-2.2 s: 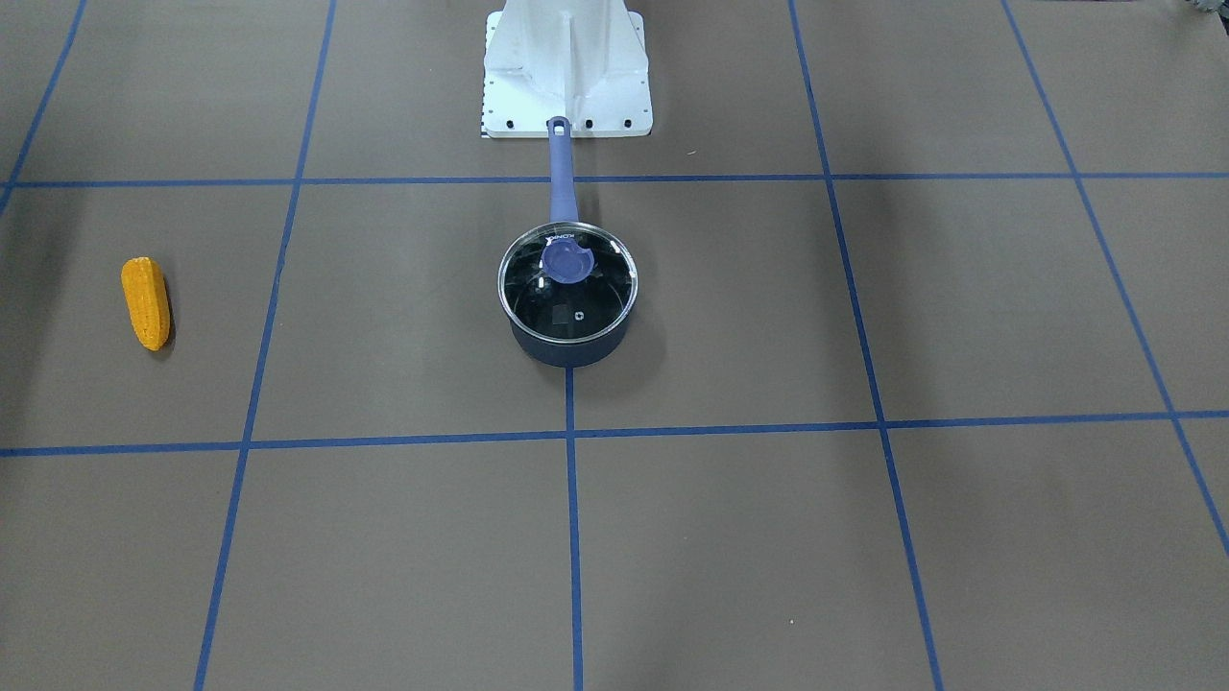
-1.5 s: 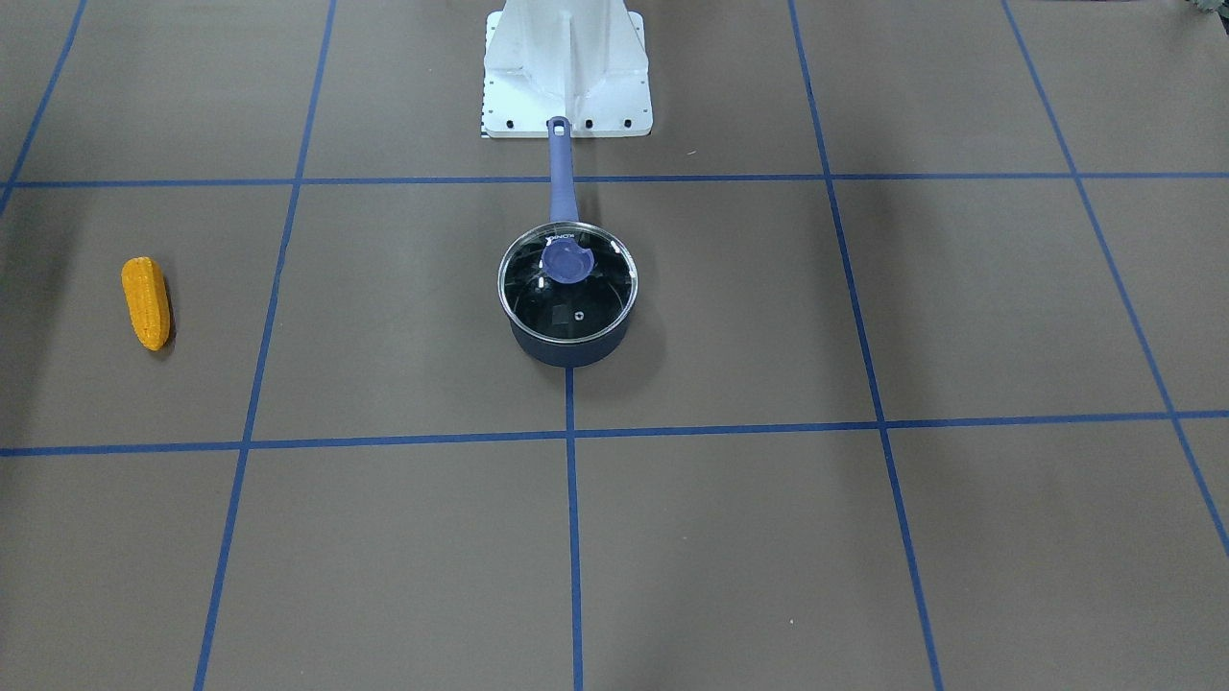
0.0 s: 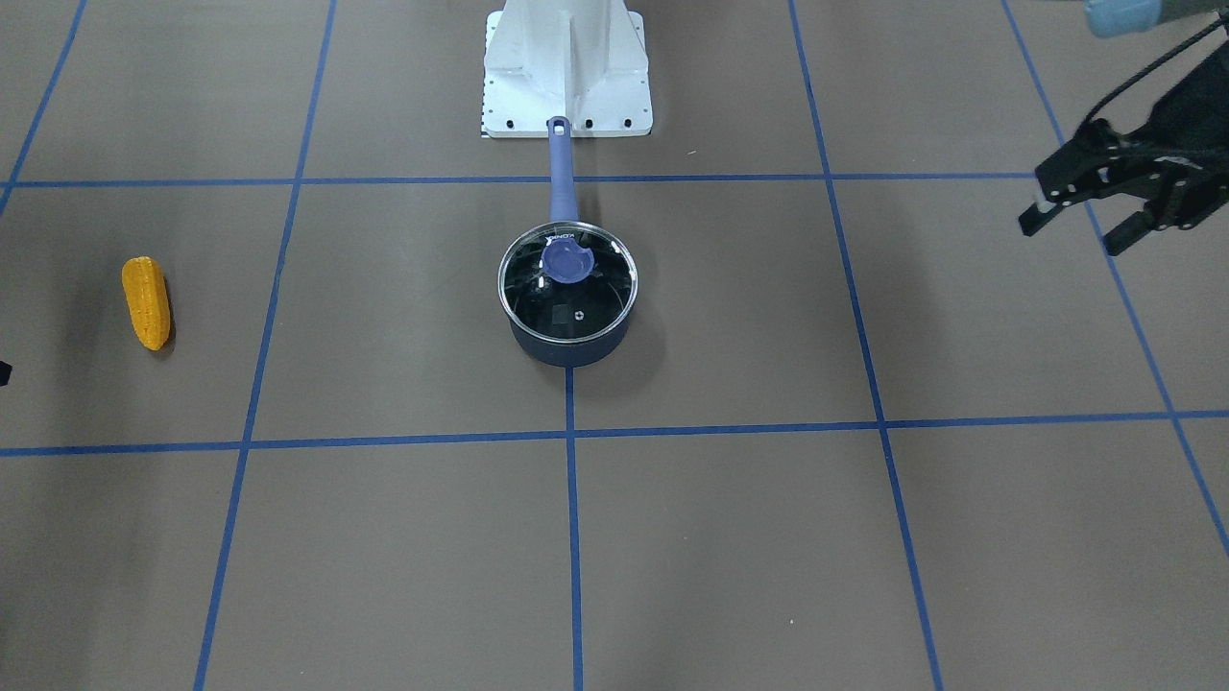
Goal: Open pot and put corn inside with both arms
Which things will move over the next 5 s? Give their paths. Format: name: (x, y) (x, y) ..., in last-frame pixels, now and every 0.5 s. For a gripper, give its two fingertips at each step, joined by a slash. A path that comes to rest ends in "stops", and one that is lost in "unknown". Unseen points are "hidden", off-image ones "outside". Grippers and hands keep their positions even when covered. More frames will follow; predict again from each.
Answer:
robot's left gripper: (1011, 244)/(931, 229) (821, 233)/(741, 226) (716, 236)/(635, 235) (665, 242)/(586, 244) (632, 248)/(555, 251) (619, 265)/(545, 270) (615, 283)/(543, 288) (608, 282)/(535, 287) stops
robot's right gripper: (56, 370)/outside (109, 305)/(36, 324) (132, 293)/(59, 310) (163, 290)/(92, 307) (177, 288)/(107, 304) (180, 285)/(110, 302) (182, 286)/(115, 302) (174, 293)/(132, 303) (173, 295)/(141, 303) (175, 301)/(143, 309) (167, 312)/(134, 320)

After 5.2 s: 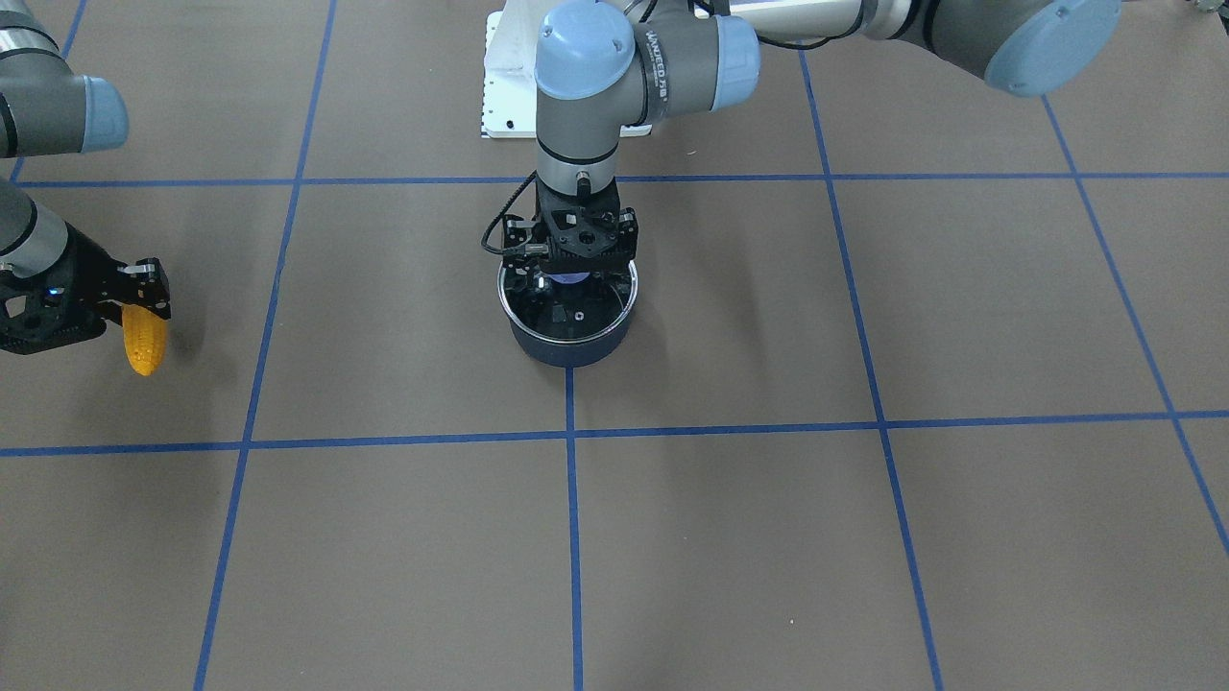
yellow corn cob: (142, 330) (142, 332) (143, 333) (144, 334) (172, 343) (204, 350) (299, 334) (394, 318) (467, 305) (491, 299) (515, 293)
glass lid with blue knob: (568, 280) (568, 280) (570, 277) (572, 273) (618, 279) (667, 287) (763, 308) (859, 329) (932, 344) (960, 346) (987, 347)
robot's left gripper: (603, 281)/(535, 285) (600, 282)/(542, 285) (595, 283)/(548, 286) (599, 271)/(551, 274) (614, 269)/(565, 270) (684, 283)/(635, 279) (776, 306)/(727, 298) (878, 332)/(831, 321) (966, 352)/(920, 337) (1008, 349)/(963, 332) (1018, 361)/(976, 344)
robot's right gripper: (167, 315)/(134, 323) (167, 318)/(133, 325) (168, 319)/(135, 327) (169, 320)/(136, 328) (177, 324)/(143, 332) (224, 334)/(190, 341) (326, 326)/(292, 331) (423, 309)/(389, 312) (500, 289)/(465, 291) (533, 284)/(498, 285) (544, 283)/(510, 284)

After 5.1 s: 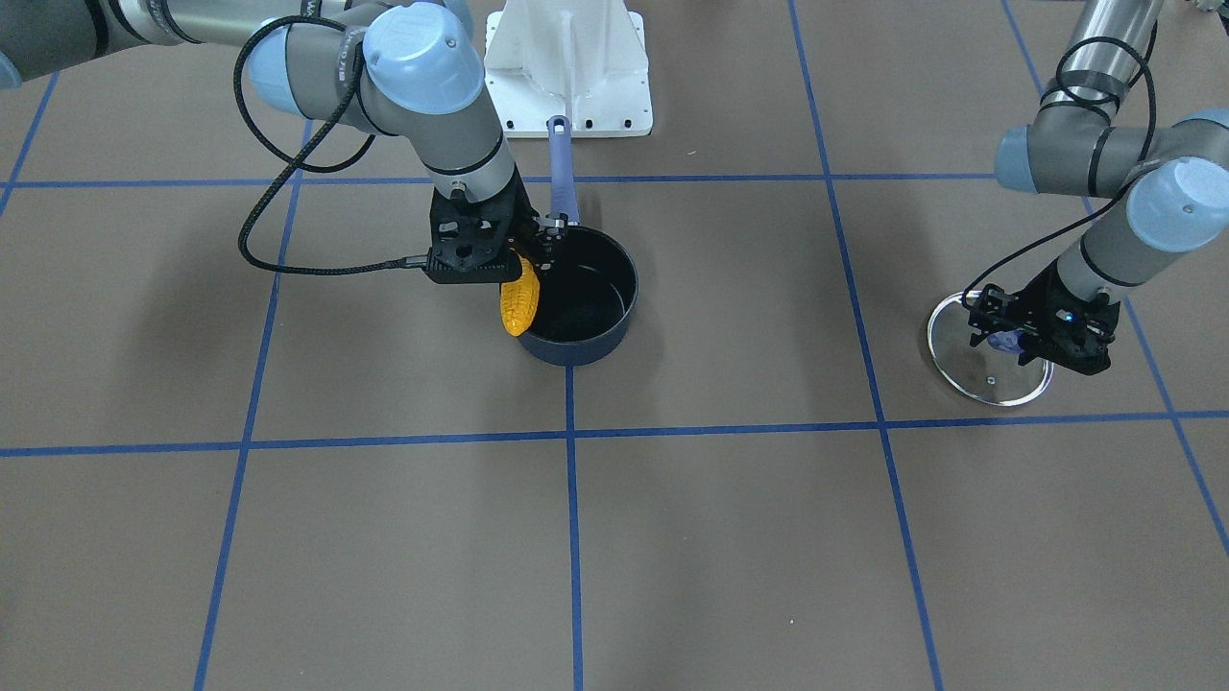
yellow corn cob: (519, 292) (536, 286) (549, 284) (553, 288) (567, 294) (580, 299) stops
robot's left gripper: (1019, 361)/(976, 344) (1031, 361)/(972, 337) (1062, 353)/(999, 326) (1064, 322)/(997, 296) (1072, 316)/(1004, 290) (1139, 321)/(1067, 292) outside/(1191, 282) outside outside outside outside
robot's right gripper: (545, 283)/(511, 283) (555, 279)/(522, 279) (574, 278)/(541, 278) (574, 282)/(542, 282) (590, 285)/(520, 286) (487, 349)/(404, 352) (216, 403)/(117, 417) outside outside outside outside

